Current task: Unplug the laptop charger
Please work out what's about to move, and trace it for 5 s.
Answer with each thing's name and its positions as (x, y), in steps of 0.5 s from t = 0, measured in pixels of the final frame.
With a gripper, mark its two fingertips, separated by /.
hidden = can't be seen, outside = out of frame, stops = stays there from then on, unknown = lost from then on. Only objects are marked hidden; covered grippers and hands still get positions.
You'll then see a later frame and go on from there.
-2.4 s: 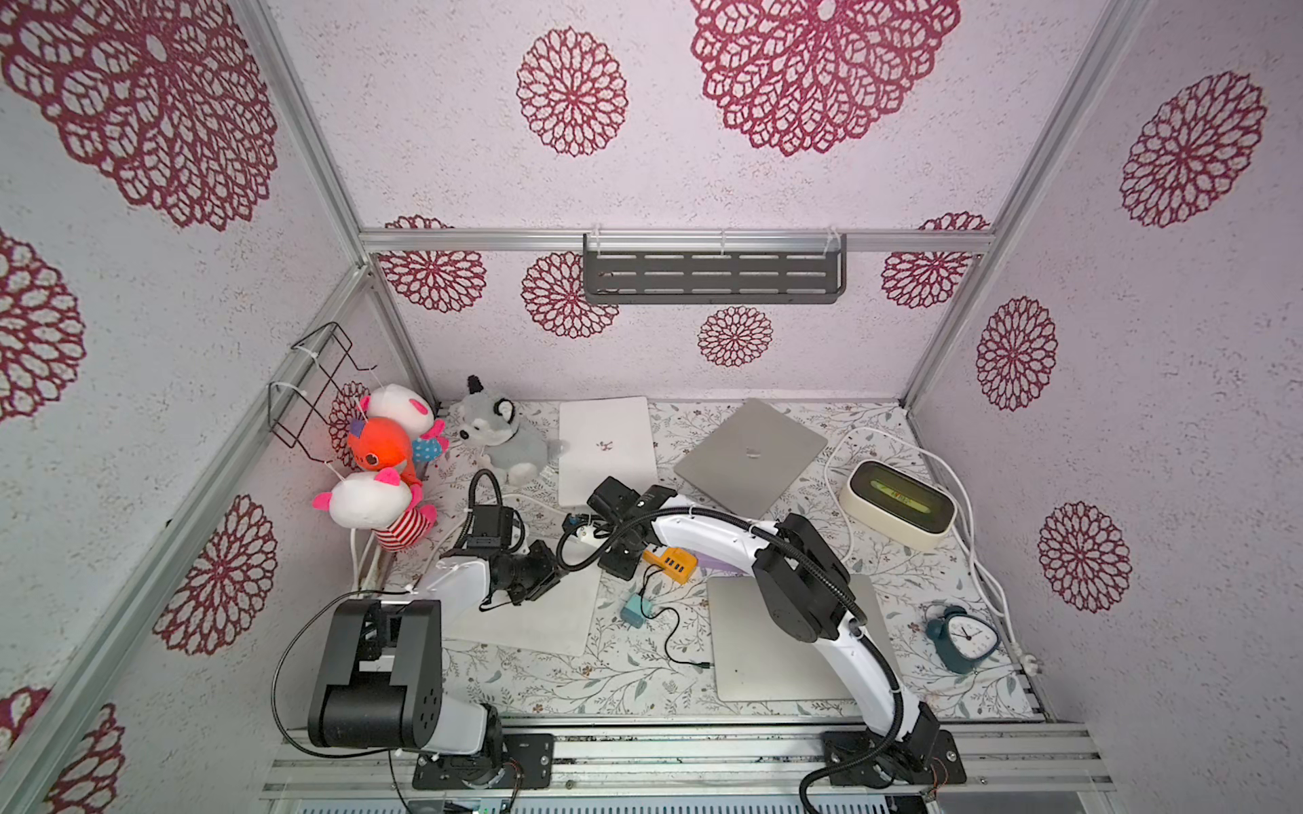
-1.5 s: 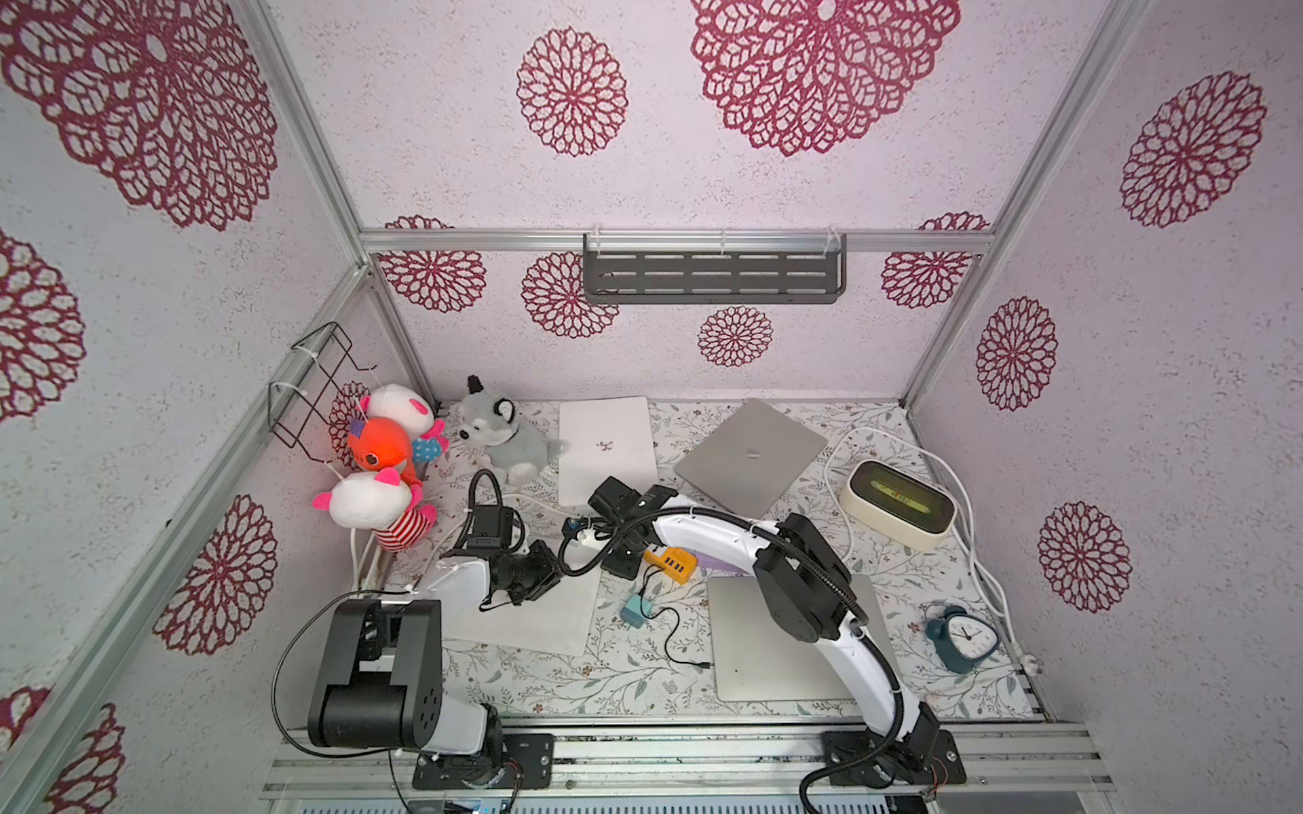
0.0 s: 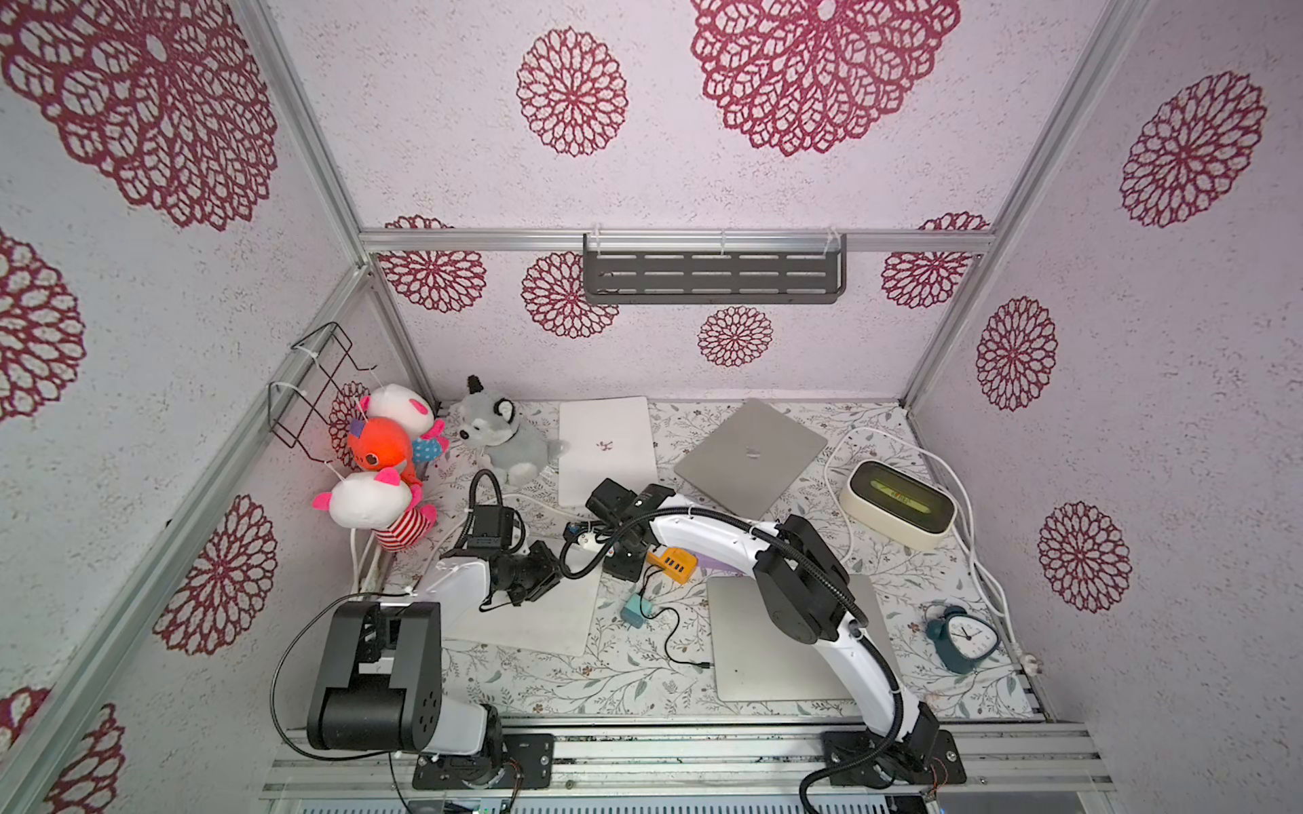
robot's left gripper: (558, 581)/(568, 571) (557, 580)/(574, 569) (562, 535)/(595, 527) (589, 510)/(630, 511) (620, 508)/(657, 515) stops
robot's right gripper: (615, 574)/(619, 562) (605, 550)/(611, 534) (626, 536)/(638, 521) (676, 512)/(695, 505) (696, 523)/(716, 519) (702, 524)/(722, 521) stops

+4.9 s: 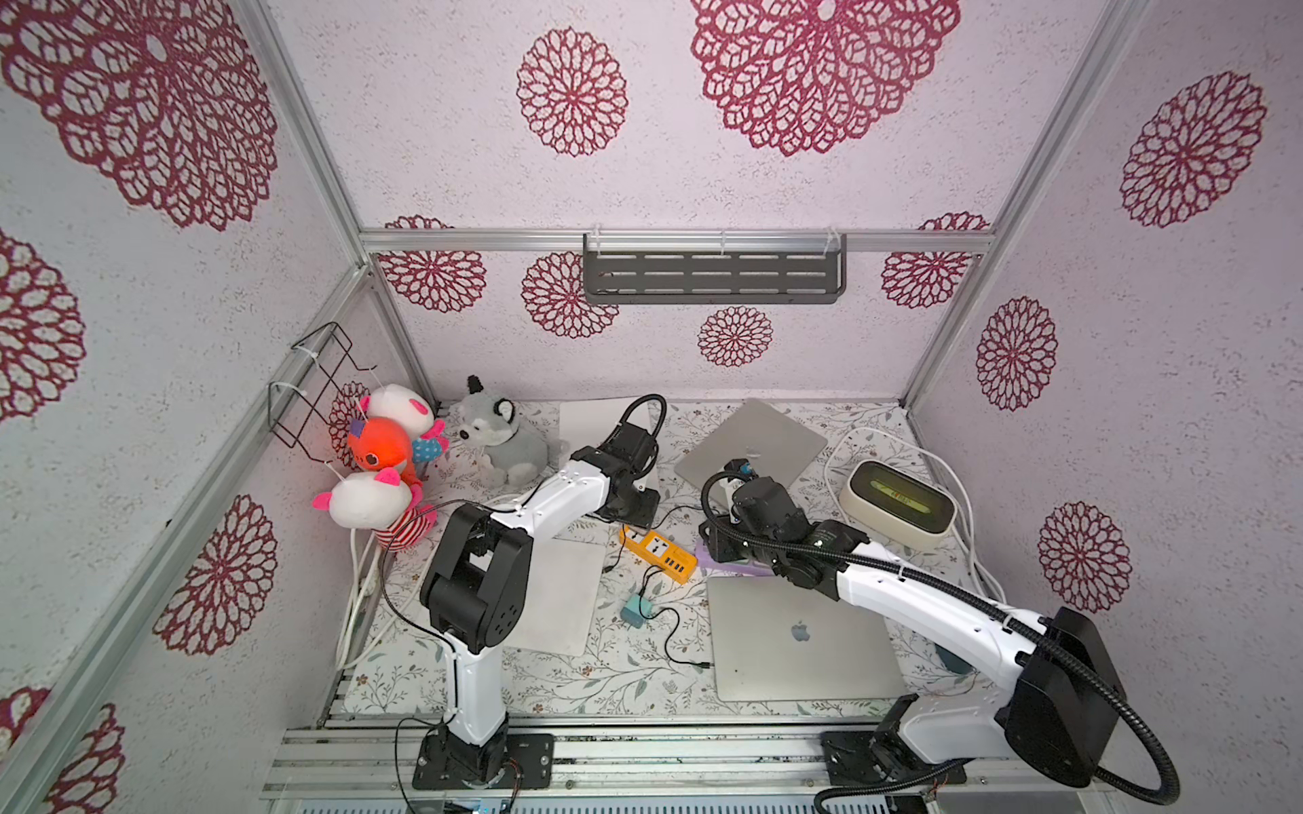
robot's right gripper: (701, 529)/(720, 527) (702, 532)/(722, 530) (701, 532)/(721, 530) (693, 539)/(711, 537) (680, 551)/(691, 549) (679, 558)/(682, 557) stops

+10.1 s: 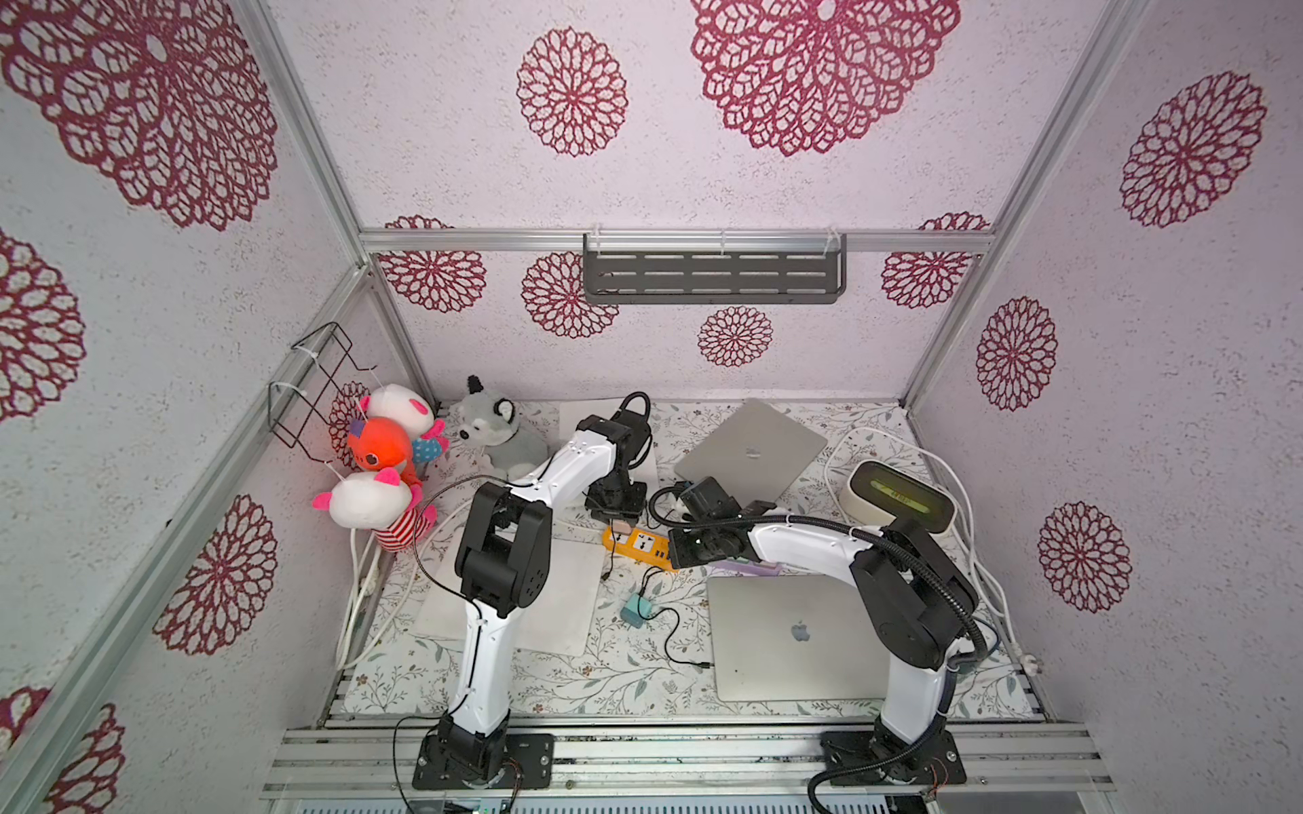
pink charger with black cable: (619, 527) (619, 527) (617, 526) (615, 525) (612, 523) (612, 523) (614, 523) (615, 523) (613, 530) (612, 542) (614, 559)
robot's left gripper: (614, 523)/(635, 525) (613, 523)/(634, 524) (612, 523)/(633, 524) (610, 521)/(630, 524) (607, 521)/(628, 522) (605, 519)/(626, 522) (618, 524)/(639, 527) (616, 525)/(637, 528) (610, 529)/(632, 532) (602, 529)/(625, 532) (605, 558)/(628, 561)

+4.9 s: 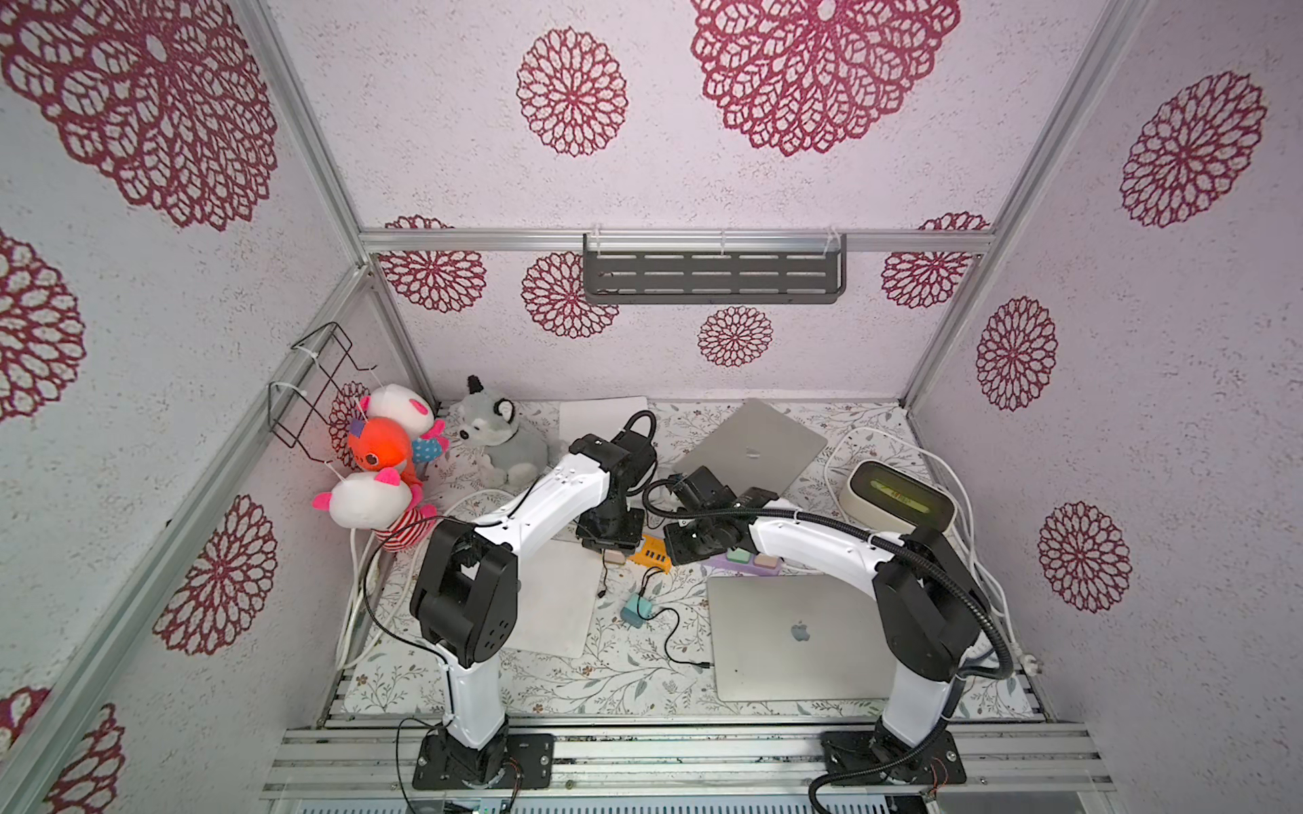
pink charger with black cable: (613, 556) (616, 573) (610, 580) hidden hidden hidden hidden (617, 588) stops
robot's left gripper: (604, 551)/(627, 554) (607, 573)/(630, 576) (605, 579)/(627, 582) (606, 591)/(638, 594) (606, 570)/(636, 573) (615, 587)/(628, 587) (602, 596)/(615, 597) (628, 527)/(645, 527) (612, 491)/(629, 488) (593, 486)/(608, 481) (602, 486)/(614, 481)
robot's right gripper: (667, 552)/(672, 551) (683, 543)/(689, 542) (691, 547)/(697, 545) (701, 548)/(708, 547) (703, 550)/(709, 549) (704, 548)/(710, 547) (705, 547)/(711, 546) (713, 538)/(721, 537) (697, 516)/(706, 515) (675, 511)/(685, 510) (663, 510)/(672, 509)

